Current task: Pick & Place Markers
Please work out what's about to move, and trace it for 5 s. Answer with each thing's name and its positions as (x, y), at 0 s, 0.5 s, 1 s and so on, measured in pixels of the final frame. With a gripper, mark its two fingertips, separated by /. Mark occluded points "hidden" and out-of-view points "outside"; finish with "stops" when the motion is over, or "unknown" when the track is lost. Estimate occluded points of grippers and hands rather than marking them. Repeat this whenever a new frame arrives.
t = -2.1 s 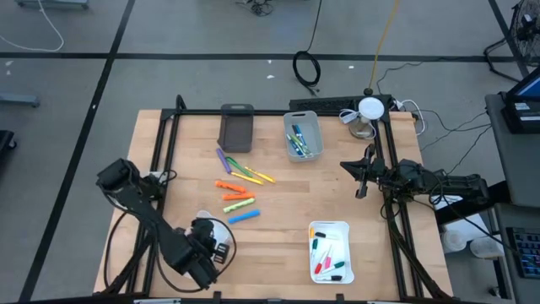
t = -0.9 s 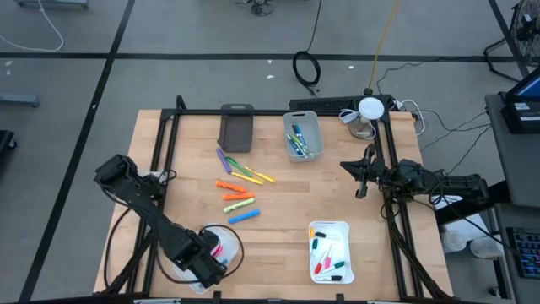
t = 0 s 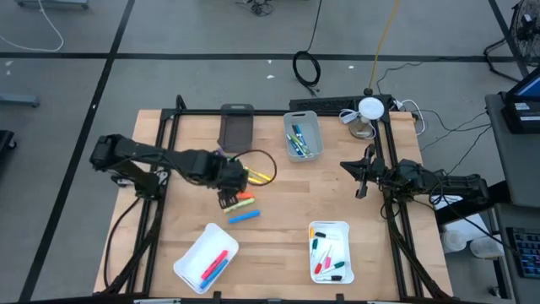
orange marker: hidden (230, 187) (230, 187) (230, 187) (230, 187) hidden hidden hidden (215, 249) (212, 255) (212, 255)
robot's left gripper: (227, 174)/(232, 187) (223, 166)/(226, 179) (224, 176)/(222, 187) (227, 181)/(226, 190) (227, 183)/(225, 192) (227, 186)/(227, 190) (224, 177)/(225, 180) (223, 217)/(225, 220) (214, 254)/(217, 256) (210, 260)/(214, 263) (210, 261)/(214, 264)

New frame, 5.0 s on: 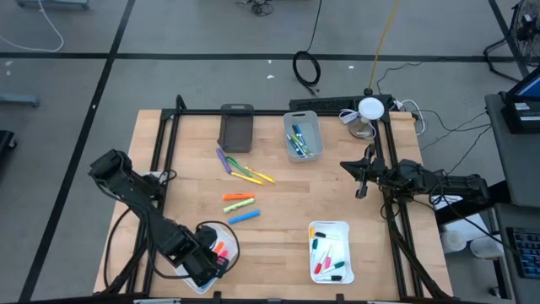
orange marker: (212, 255) (209, 251) (211, 252) (213, 254) (206, 247) stops
robot's left gripper: (210, 261)/(214, 264) (208, 256)/(213, 258) (208, 256)/(212, 259) (201, 253)/(212, 262) (213, 228)/(221, 239) (245, 200)/(247, 214) (251, 203)/(252, 216) (246, 207)/(249, 220) (245, 209)/(248, 222) (247, 215)/(248, 218) (248, 213)/(249, 217)

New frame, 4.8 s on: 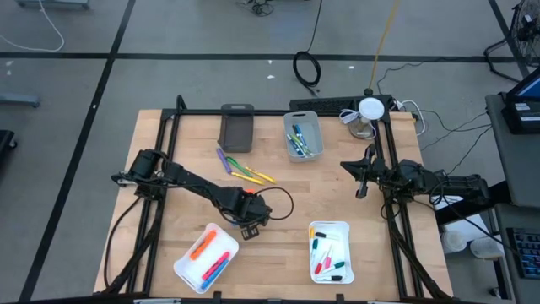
blue marker: (246, 216) (245, 212) (231, 220) (210, 248) (202, 261) stops
robot's left gripper: (247, 212)/(249, 218) (248, 210)/(249, 213) (234, 213)/(236, 216) (210, 255)/(213, 256) (201, 258)/(213, 265) (220, 229)/(228, 238) (236, 189)/(241, 198) (241, 194)/(245, 203) (235, 200)/(239, 208) (232, 201)/(236, 209) (230, 202)/(233, 209)

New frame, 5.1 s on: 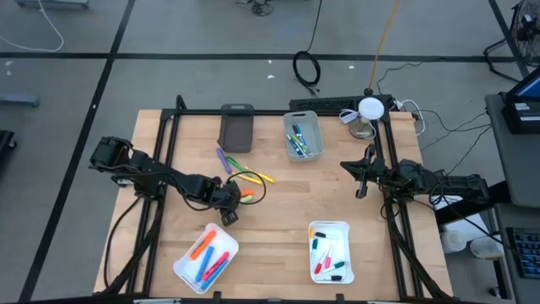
light green marker: (237, 202) (235, 208) (234, 215) (224, 242) (219, 258) stops
orange marker: (239, 194) (238, 195) (238, 195) (237, 192) (238, 191) (239, 191) (239, 191) (238, 191) (236, 190) (233, 192) (226, 212)
robot's left gripper: (230, 202)/(232, 208) (232, 203)/(233, 206) (229, 217)/(230, 220) (214, 260)/(217, 262) (211, 257)/(221, 264) (234, 215)/(239, 225) (239, 188)/(243, 197) (238, 186)/(241, 195) (230, 190)/(234, 198) (232, 194)/(234, 197) (230, 207)/(232, 210)

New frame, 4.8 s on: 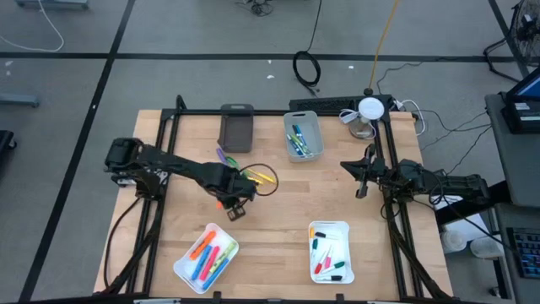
orange marker: (231, 198) (219, 233) (216, 256) stops
purple marker: (224, 160) (224, 160) (224, 160) (224, 160) (224, 160) hidden hidden hidden hidden hidden (217, 199)
dark grey container: (236, 128) (236, 128) (236, 128) (236, 128) (236, 128) (236, 128) (236, 128) (236, 128) (239, 129) (252, 131) (252, 131)
robot's left gripper: (230, 198)/(231, 200) (219, 235)/(222, 237) (207, 249)/(215, 255) (205, 206)/(215, 214) (219, 167)/(228, 175) (219, 163)/(229, 166) (222, 163)/(233, 165) (215, 170)/(225, 171) (218, 175)/(221, 176) (213, 178)/(216, 179) (210, 210)/(212, 211)

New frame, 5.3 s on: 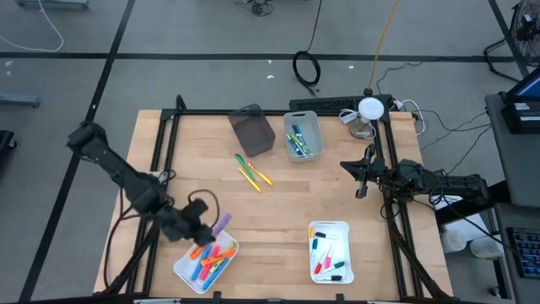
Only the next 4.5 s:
purple marker: (219, 228) (211, 253) (209, 250) (207, 250) (206, 251) stops
robot's left gripper: (214, 239)/(215, 240) (204, 266)/(207, 268) (204, 264)/(210, 267) (216, 216)/(215, 223) (220, 161)/(224, 168) (240, 154)/(247, 166) (260, 178)/(260, 192) (258, 179)/(256, 192) (256, 187)/(255, 196) (256, 194)/(256, 195)

